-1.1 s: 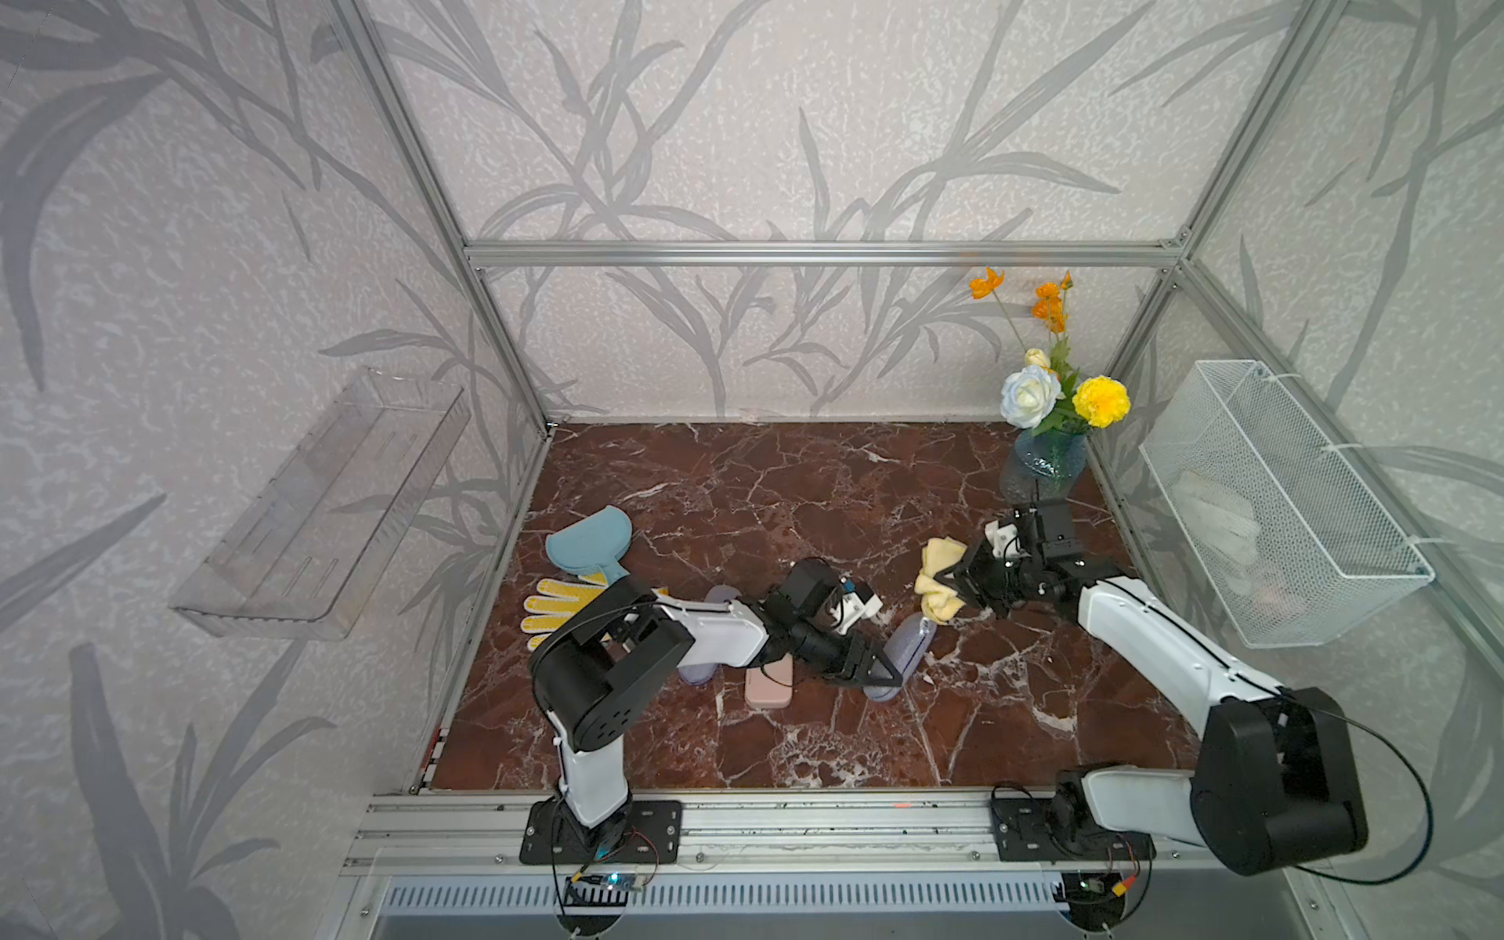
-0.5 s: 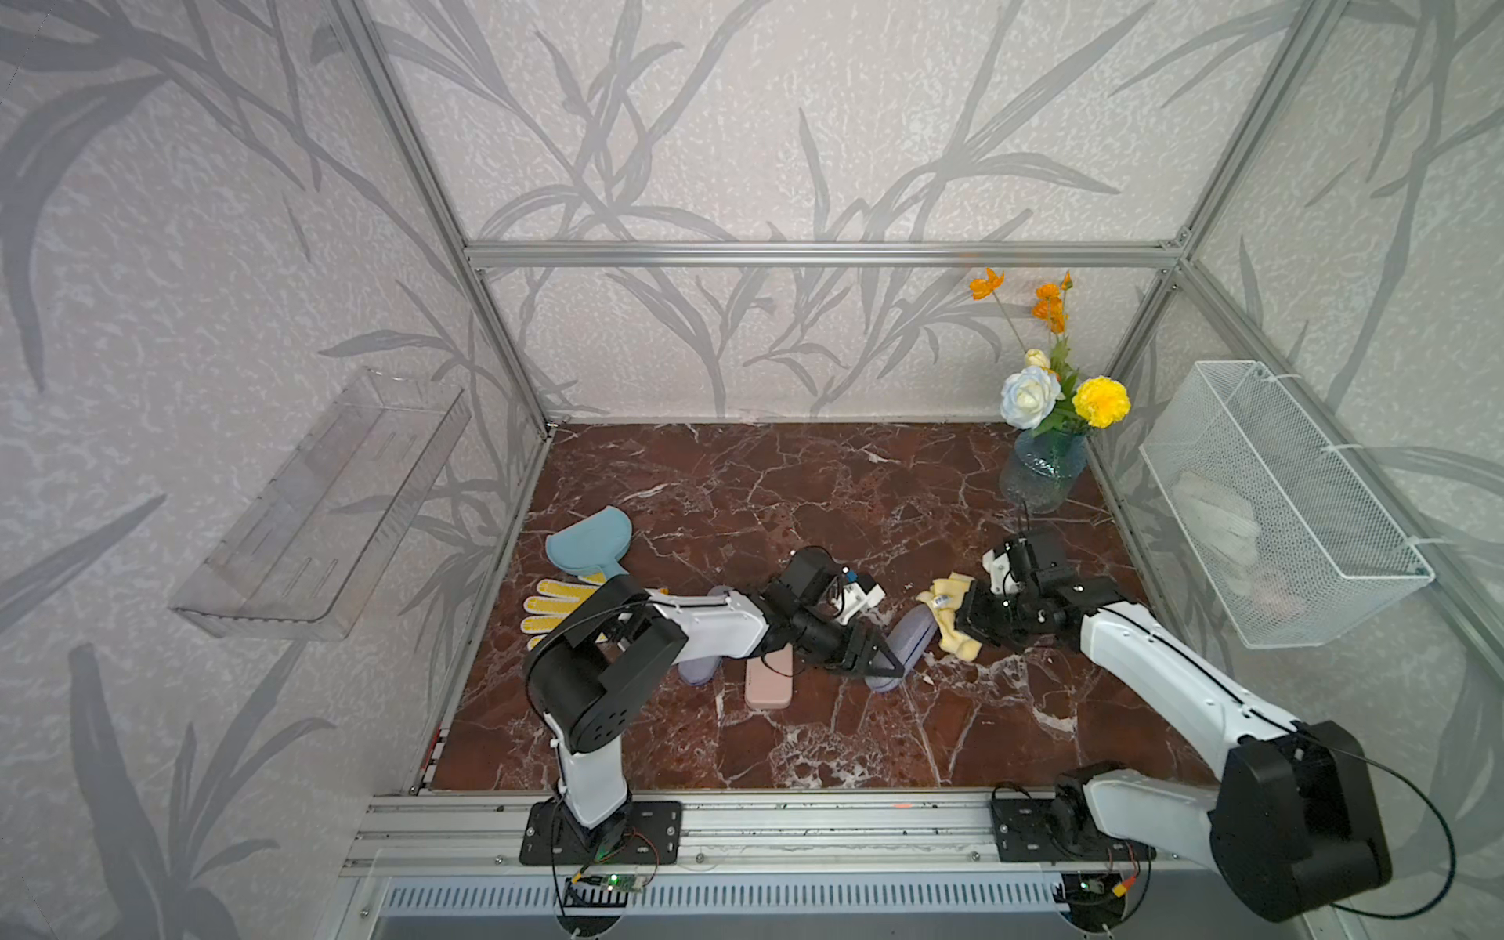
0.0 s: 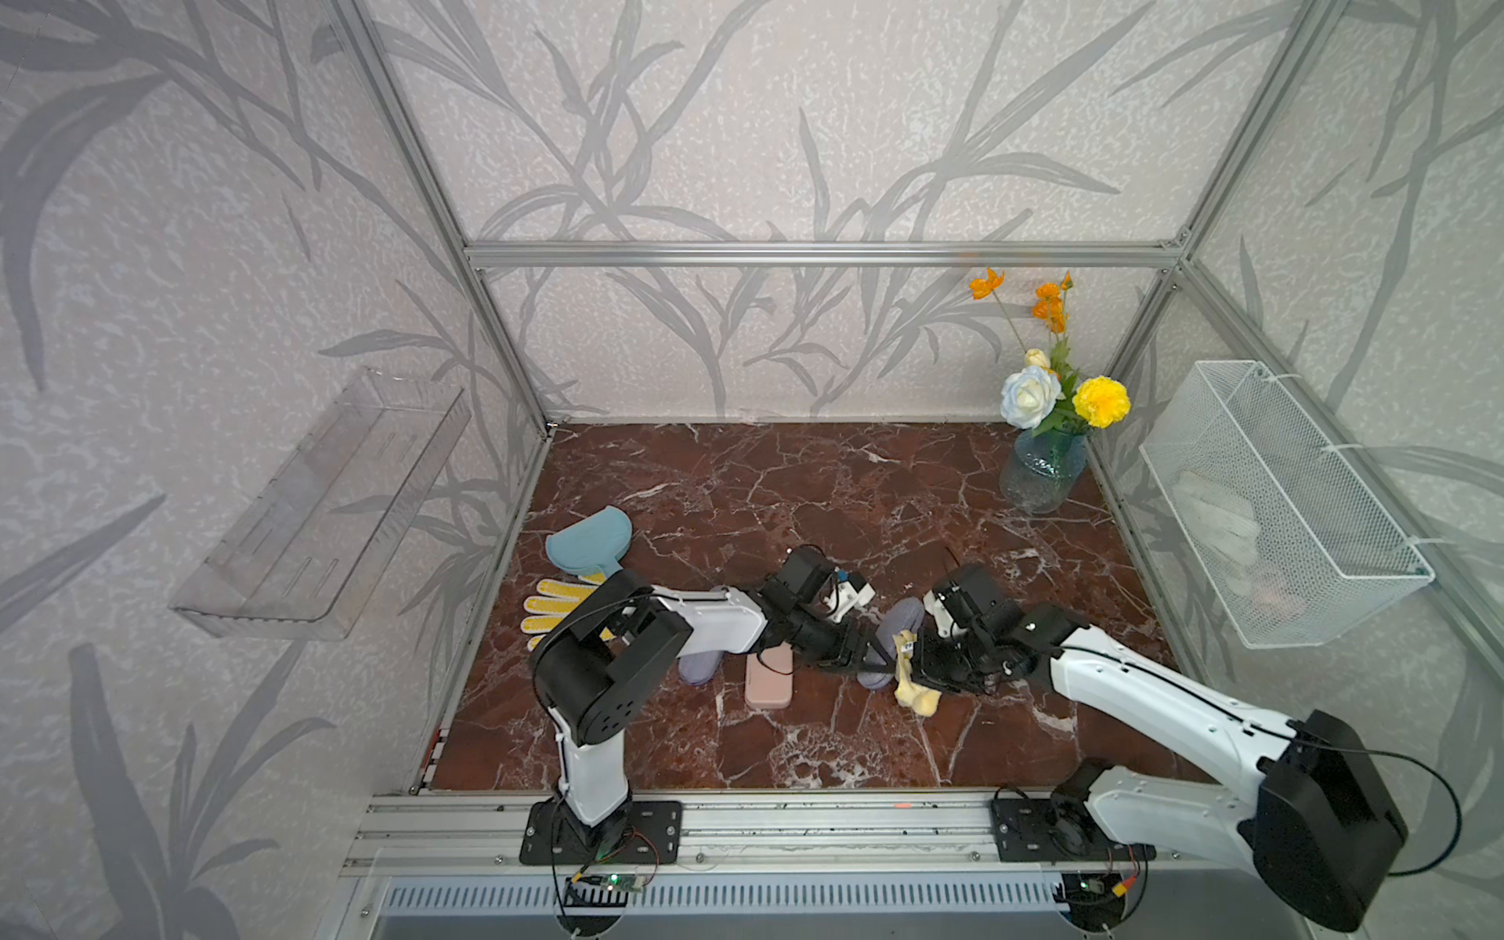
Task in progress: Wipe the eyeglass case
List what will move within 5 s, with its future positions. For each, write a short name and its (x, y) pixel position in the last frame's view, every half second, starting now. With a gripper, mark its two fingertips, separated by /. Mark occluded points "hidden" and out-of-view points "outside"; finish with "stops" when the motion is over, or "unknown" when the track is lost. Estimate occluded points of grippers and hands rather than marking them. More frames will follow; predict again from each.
lavender eyeglass case: (891, 642) (886, 651) (900, 634) (902, 625) (879, 631) (857, 636) stops
yellow cloth: (917, 672) (928, 580) (927, 628) (928, 651) (936, 622) (944, 594) (956, 619) (965, 634) stops
robot's left gripper: (872, 672)/(892, 670) (867, 678)/(888, 678) (881, 673)/(900, 674) (893, 645)/(911, 648) (858, 702)/(879, 705) (837, 672)/(865, 675) (835, 672)/(871, 677) (834, 665)/(880, 670) (806, 617)/(856, 634) (637, 525)/(696, 529) (614, 549)/(670, 554)
robot's right gripper: (901, 674)/(905, 676) (924, 584)/(927, 586) (932, 620)/(935, 622) (911, 633)/(913, 636) (933, 530)/(934, 533) (947, 585)/(949, 588) (953, 623)/(957, 624) (955, 617)/(996, 624) (970, 593)/(1019, 599) (994, 567)/(1046, 570) (988, 550)/(1045, 553)

